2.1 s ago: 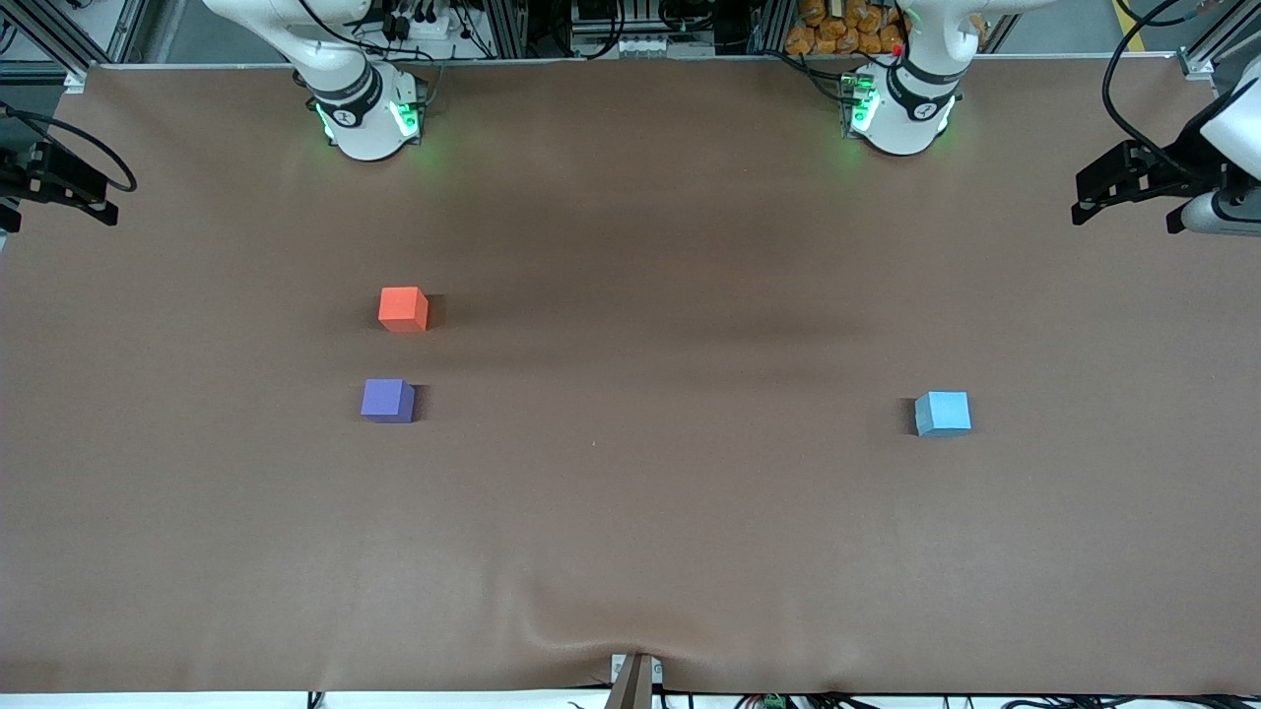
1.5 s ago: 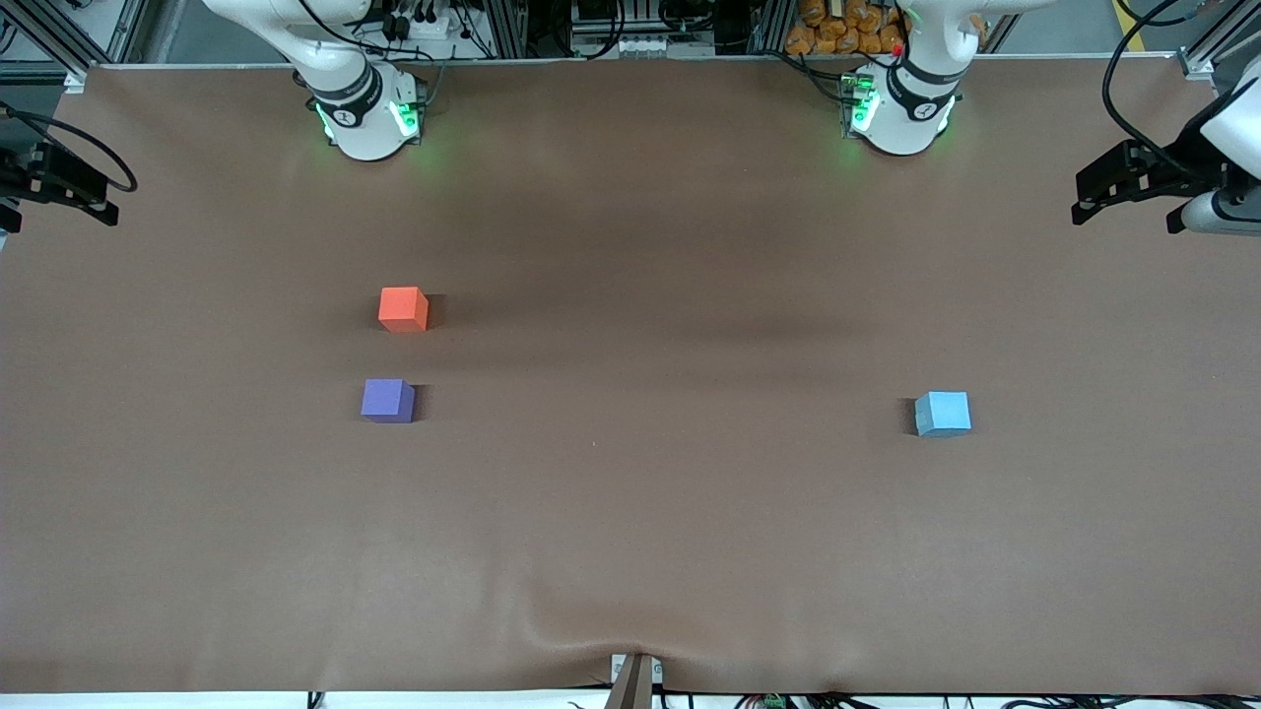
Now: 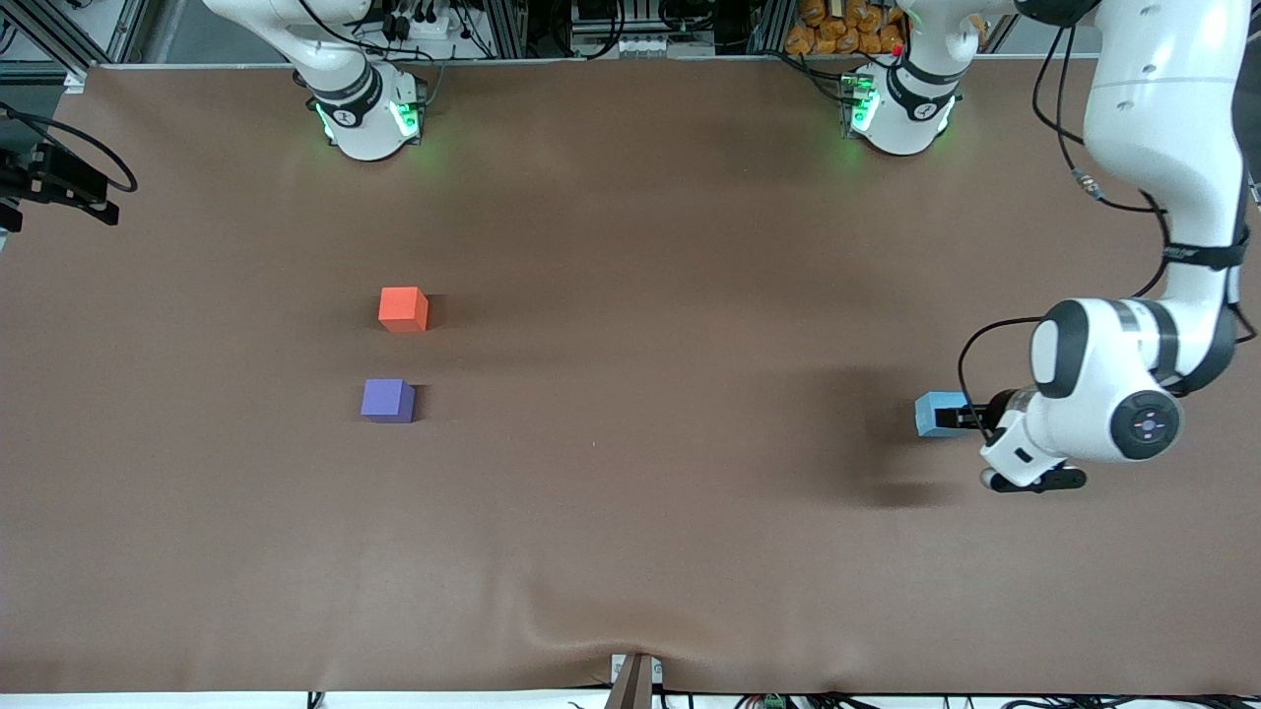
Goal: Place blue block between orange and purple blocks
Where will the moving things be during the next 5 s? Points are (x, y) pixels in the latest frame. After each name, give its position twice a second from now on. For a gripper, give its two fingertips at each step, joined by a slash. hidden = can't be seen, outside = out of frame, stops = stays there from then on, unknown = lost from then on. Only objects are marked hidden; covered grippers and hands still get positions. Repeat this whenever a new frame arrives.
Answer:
light blue block: (942, 414) (942, 414) (951, 424) (954, 431) hidden hidden (626, 312) (586, 300) (587, 333) hidden (587, 333)
robot's left gripper: (943, 416)/(998, 412) (921, 409)/(973, 406) (929, 414)/(961, 413) (956, 434)/(992, 434) (852, 391)/(890, 392) (686, 328)/(720, 330) (584, 292)/(614, 295) (568, 290)/(596, 292) (553, 324)/(604, 325) (590, 356)/(653, 353) (830, 399)/(904, 393)
robot's right gripper: (23, 223)/(114, 217) (23, 223)/(114, 217) (23, 223)/(113, 217) (22, 223)/(113, 217) (22, 223)/(112, 217) (21, 222)/(111, 217) (21, 222)/(111, 216) (21, 223)/(111, 217) (29, 230)/(117, 224) (75, 258)/(157, 250) (199, 281)/(270, 272)

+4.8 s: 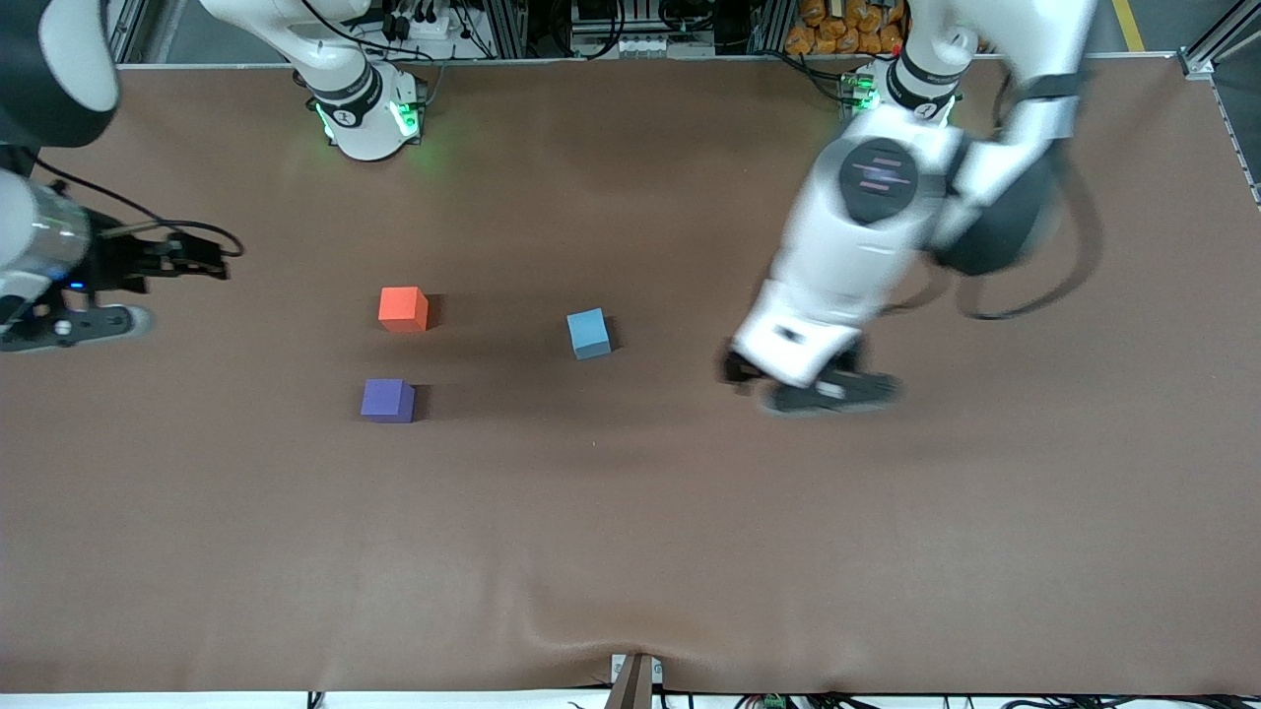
light blue block: (587, 333) (587, 333) (587, 333) (587, 333) (587, 333) (589, 336) (519, 340) (408, 334) (388, 338) stops
robot's left gripper: (737, 388)/(807, 381) (956, 382)/(1032, 377) (1038, 299)/(1121, 299) (1079, 244)/(1166, 251) (1060, 225)/(1145, 231) (1068, 218)/(1154, 223) (1064, 225)/(1150, 227) (1062, 229)/(1147, 232) stops
robot's right gripper: (144, 284)/(219, 271) (317, 298)/(385, 294) (473, 326)/(532, 317) (545, 336)/(598, 327) (558, 333)/(608, 323) (575, 339)/(609, 332) (496, 335)/(530, 332) (385, 332)/(418, 332) (369, 337)/(398, 337) (366, 345)/(395, 345) (373, 347)/(400, 348)

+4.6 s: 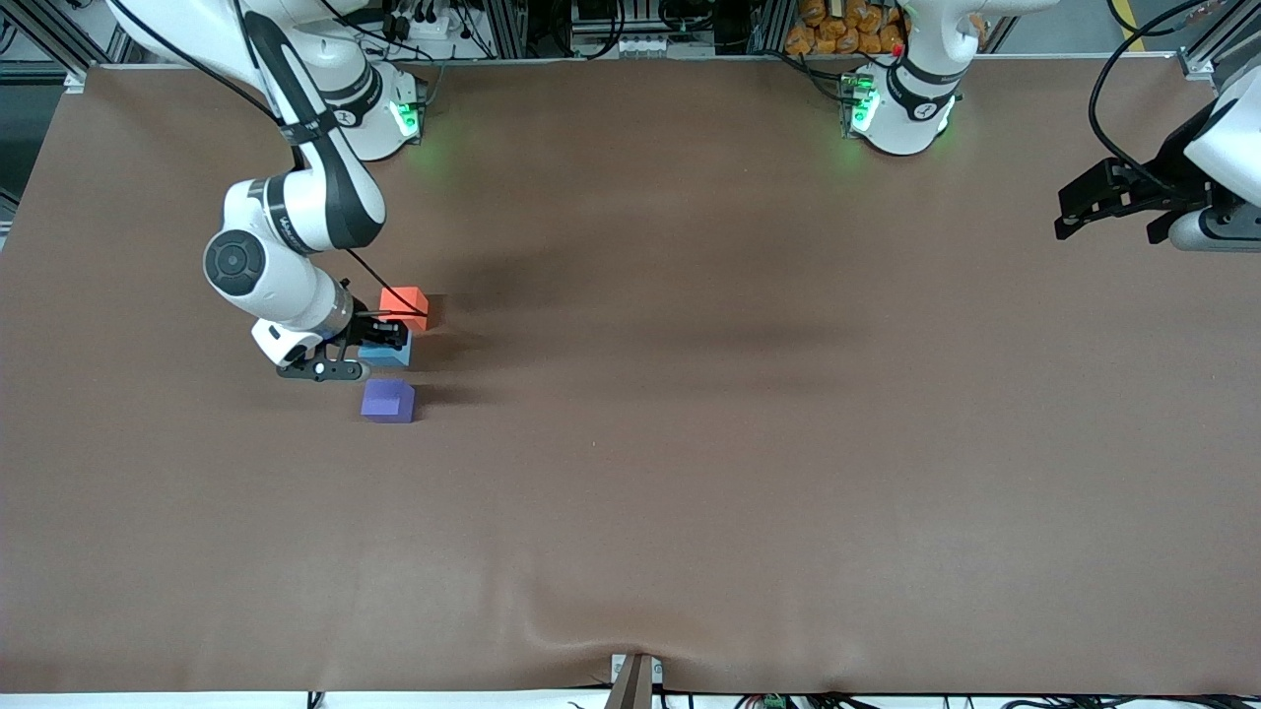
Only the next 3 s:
robot's right gripper: (368, 344)/(396, 345) (373, 347)/(401, 348) (377, 350)/(405, 351) (374, 351)/(410, 352) (327, 348)/(383, 350) (194, 326)/(265, 322) (98, 277)/(183, 273)

